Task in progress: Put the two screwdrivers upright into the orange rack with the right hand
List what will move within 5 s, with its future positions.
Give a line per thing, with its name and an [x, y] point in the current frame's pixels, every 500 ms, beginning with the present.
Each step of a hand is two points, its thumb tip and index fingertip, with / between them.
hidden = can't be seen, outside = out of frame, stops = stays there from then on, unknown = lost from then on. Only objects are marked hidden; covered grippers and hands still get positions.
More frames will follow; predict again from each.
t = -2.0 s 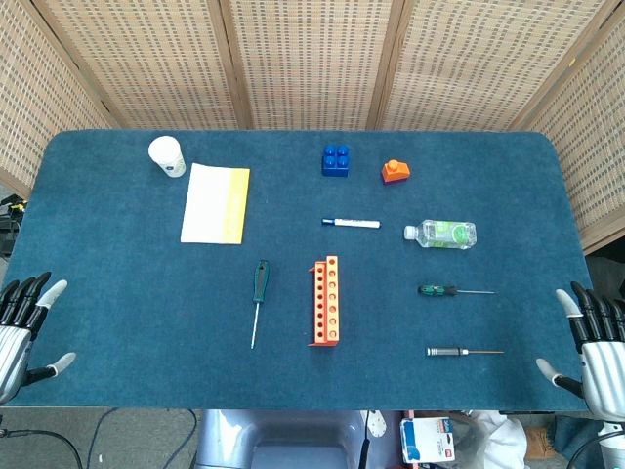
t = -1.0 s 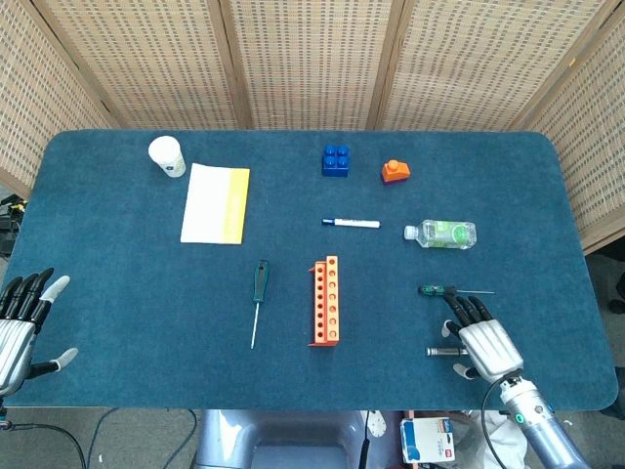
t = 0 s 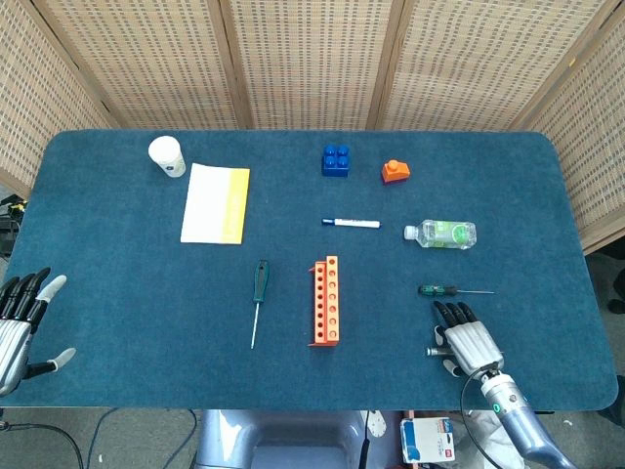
silver and black screwdriver: [463, 352] [462, 349] [458, 337] [428, 317] [358, 322] [337, 314] [339, 315] [333, 316] stops
left robot hand: [73, 351]/[64, 278] [73, 350]/[63, 277] [72, 350]/[61, 276] [69, 348]/[56, 274] [67, 346]/[53, 272] [65, 345]/[50, 270] stops
right robot hand: [445, 361]/[439, 343] [442, 358]/[440, 343] [438, 347]/[438, 334] [412, 322]/[414, 308] [350, 328]/[353, 311] [331, 320]/[334, 302] [334, 321]/[337, 302] [328, 322]/[330, 303] [325, 324]/[327, 305] [325, 324]/[326, 306] [331, 326]/[332, 307]

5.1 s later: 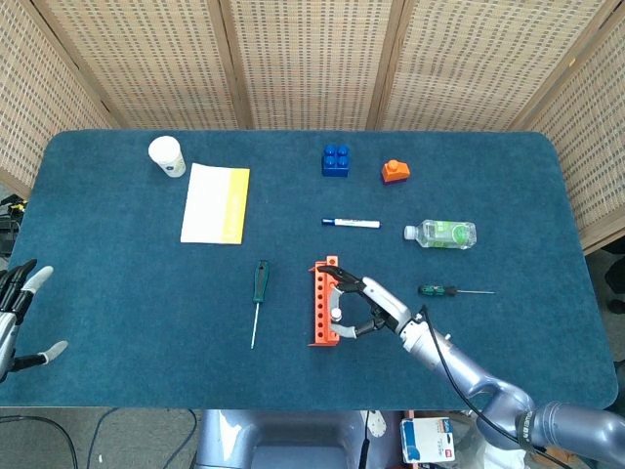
right robot hand: [332, 326]/[333, 308] [333, 331]/[334, 313] [331, 334]/[332, 317] [329, 336]/[330, 320] [332, 329]/[324, 317] [336, 322]/[316, 309] [347, 333]/[322, 294] [368, 345]/[342, 276] [374, 333]/[349, 263] [366, 327]/[341, 259] [353, 325]/[328, 257]

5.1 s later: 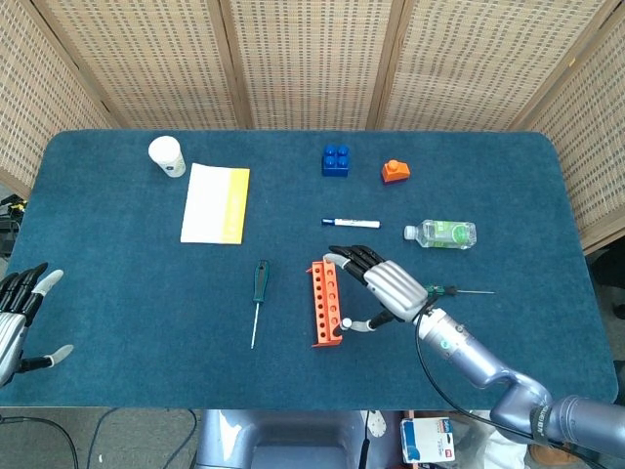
green and black screwdriver: [455, 291] [455, 291] [455, 291] [455, 291] [455, 291] [455, 291] [455, 291] [451, 287] [434, 280] [387, 273] [352, 270]
right robot hand: [351, 324]/[325, 257] [347, 324]/[323, 254] [392, 310]/[373, 248] [433, 304]/[422, 258] [448, 304]/[443, 275] [441, 300]/[436, 278] [440, 299]/[436, 281] [435, 295]/[432, 281] [418, 289]/[417, 275] [377, 279]/[378, 260] [347, 276]/[348, 255]

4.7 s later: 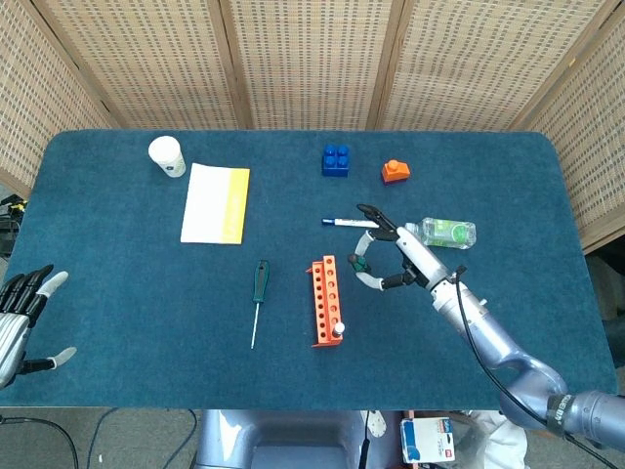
green and black screwdriver: [364, 269] [344, 272] [336, 272] [330, 272] [329, 272] [329, 277] [329, 285] [331, 289] [333, 289] [332, 290] [330, 294]
right robot hand: [357, 274]/[358, 253] [340, 278]/[341, 256] [332, 277]/[333, 255] [326, 276]/[327, 254] [326, 276]/[327, 254] [326, 282]/[326, 260] [327, 290]/[326, 269] [328, 294]/[328, 275] [330, 294]/[331, 274] [330, 295]/[330, 275] [329, 299]/[328, 279]

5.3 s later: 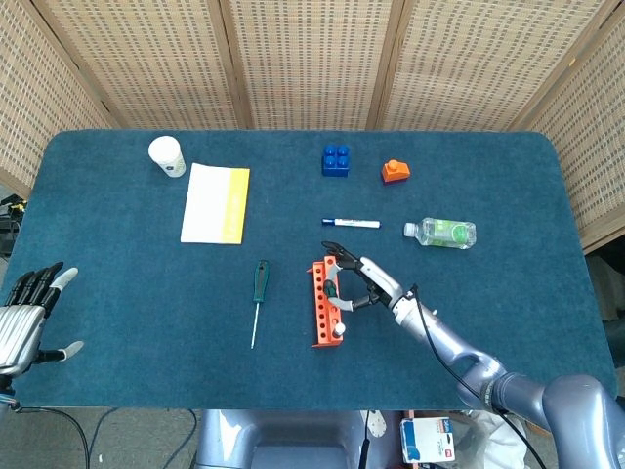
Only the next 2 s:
right robot hand: [330, 299]/[329, 279] [331, 303]/[328, 282] [331, 307]/[324, 282] [333, 307]/[323, 259] [347, 301]/[334, 229]

